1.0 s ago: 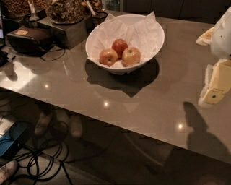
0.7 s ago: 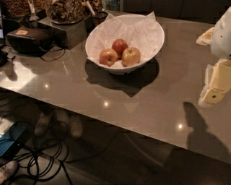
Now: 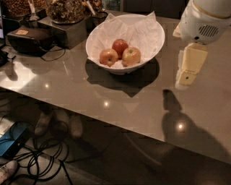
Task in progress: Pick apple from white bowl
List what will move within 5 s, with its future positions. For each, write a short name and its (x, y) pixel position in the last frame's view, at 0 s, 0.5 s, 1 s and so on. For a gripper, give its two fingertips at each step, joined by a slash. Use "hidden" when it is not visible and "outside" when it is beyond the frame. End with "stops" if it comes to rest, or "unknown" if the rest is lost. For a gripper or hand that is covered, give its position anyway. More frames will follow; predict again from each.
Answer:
robot gripper with yellow fingers: (181, 88)/(174, 35) (169, 80)/(162, 29) (161, 73)/(157, 25) (152, 65)/(151, 20) (147, 59)/(148, 18) (140, 58)/(142, 22) (134, 57)/(137, 25) (130, 58)/(134, 28) (128, 59)/(132, 31) (129, 61)/(132, 32) (129, 62)/(133, 34)

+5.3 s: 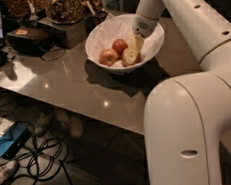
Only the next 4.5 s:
yellow-red apple: (131, 57) (131, 57) (131, 57) (131, 57) (130, 57) (130, 54) (130, 50) (131, 44) (132, 40) (133, 38)
robot gripper with yellow fingers: (130, 63)/(133, 35) (129, 64)/(132, 38) (128, 66)/(132, 40) (128, 67)/(131, 46) (127, 66)/(130, 51) (127, 65)/(130, 48) (127, 61)/(130, 44) (128, 56)/(130, 38) (129, 53)/(131, 34) (130, 52)/(132, 31)

